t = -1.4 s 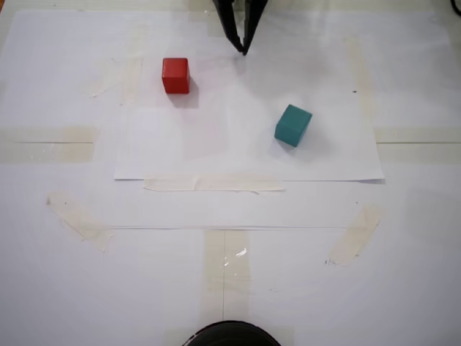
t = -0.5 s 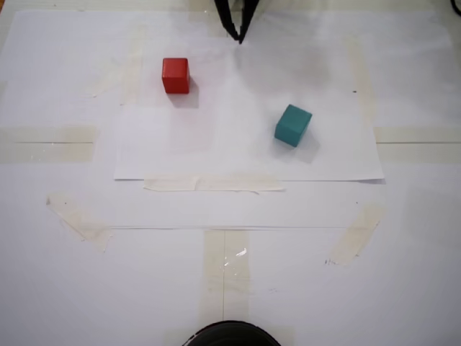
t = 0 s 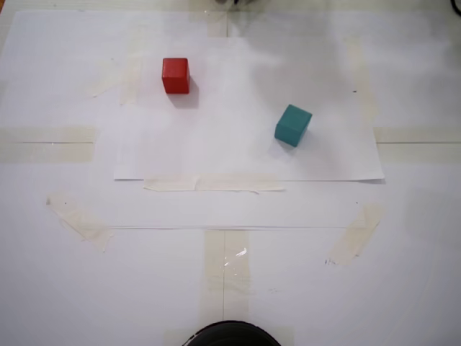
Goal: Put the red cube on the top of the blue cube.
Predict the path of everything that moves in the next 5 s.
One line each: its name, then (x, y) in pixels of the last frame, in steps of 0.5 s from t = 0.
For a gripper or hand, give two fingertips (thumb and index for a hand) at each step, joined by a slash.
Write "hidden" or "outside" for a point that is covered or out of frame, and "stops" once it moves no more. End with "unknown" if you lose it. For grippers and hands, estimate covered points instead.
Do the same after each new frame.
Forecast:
black robot gripper: (233, 1)/(236, 4) (212, 17)/(217, 20) (192, 33)/(198, 36) (162, 43)/(188, 43) (150, 54)/(191, 52) (154, 69)/(198, 68) (155, 77)/(198, 76) (157, 80)/(199, 79) (161, 80)/(196, 80) (177, 69)/(210, 69) (195, 56)/(228, 56)

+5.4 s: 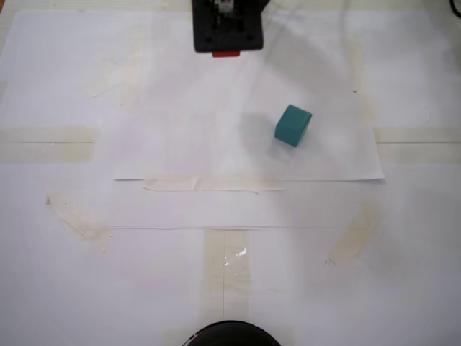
red cube: (226, 38) (267, 66) (300, 91) (301, 106) (302, 113) stops
black robot gripper: (210, 45)/(242, 45) (249, 71)/(282, 74) (280, 94)/(314, 100) (283, 107)/(316, 115) (285, 113)/(316, 123) (285, 113)/(315, 125) (284, 112)/(314, 126) (281, 110)/(313, 126) (274, 107)/(314, 127) outside outside

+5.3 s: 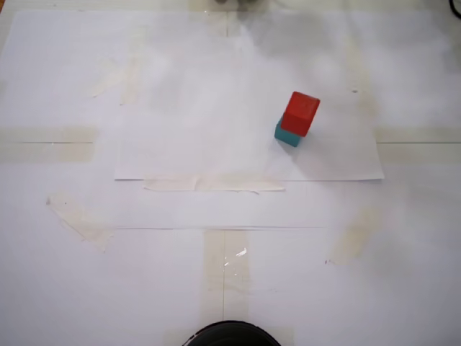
red cube: (300, 114) (300, 114) (301, 116) (352, 138) (321, 131) stops
teal blue cube: (293, 125) (293, 125) (293, 125) (270, 118) (153, 83) stops
black robot gripper: outside outside outside outside outside outside (254, 1)/(259, 6) (292, 25)/(297, 30) (315, 39)/(320, 43) (332, 68)/(338, 72) (337, 93)/(344, 98)
human hand: outside outside (323, 107)/(299, 110) (374, 131)/(358, 133) (345, 123)/(324, 125) outside outside outside outside outside outside

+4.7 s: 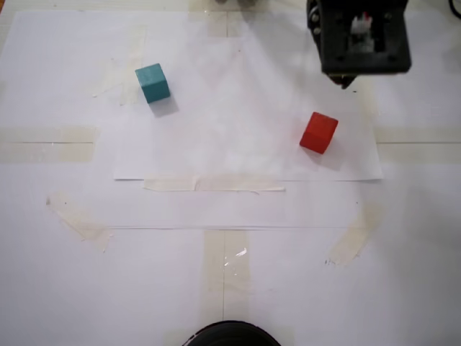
red cube: (319, 133) (319, 133) (319, 133) (319, 133) hidden hidden hidden (314, 121) (296, 90) (234, 62) (199, 52)
black robot gripper: (338, 84)/(344, 88) (337, 99)/(344, 105) (306, 117)/(339, 120) (294, 126)/(337, 131) (292, 131)/(335, 138) (295, 133)/(333, 142) (298, 129)/(331, 137) (297, 123)/(328, 130) (278, 95)/(312, 99) (216, 72)/(251, 72) (182, 63)/(217, 61)

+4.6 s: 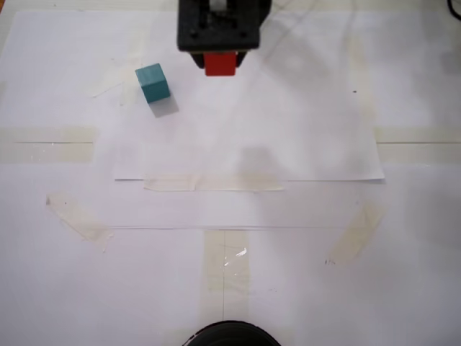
red cube: (220, 56) (194, 50) (168, 45) (151, 42) (148, 46) (146, 50) (147, 55) (148, 60) stops
black robot gripper: (202, 67)/(238, 66) (177, 62)/(212, 60) (152, 56)/(186, 54) (136, 54)/(169, 51) (132, 59)/(165, 53) (131, 63)/(163, 57) (132, 69)/(164, 62) (134, 75)/(165, 67) (131, 77)/(167, 70) (127, 78)/(170, 72) (119, 75)/(176, 72)

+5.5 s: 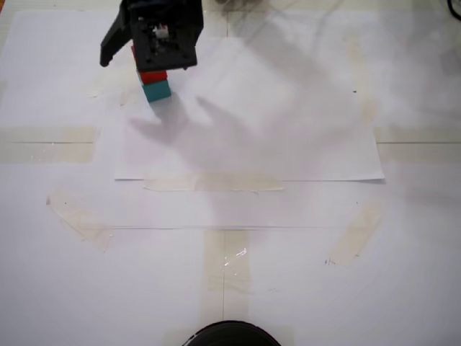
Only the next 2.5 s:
black robot gripper: (104, 65)/(185, 68) outside outside outside (234, 19)/(239, 23) (235, 44)/(239, 48)

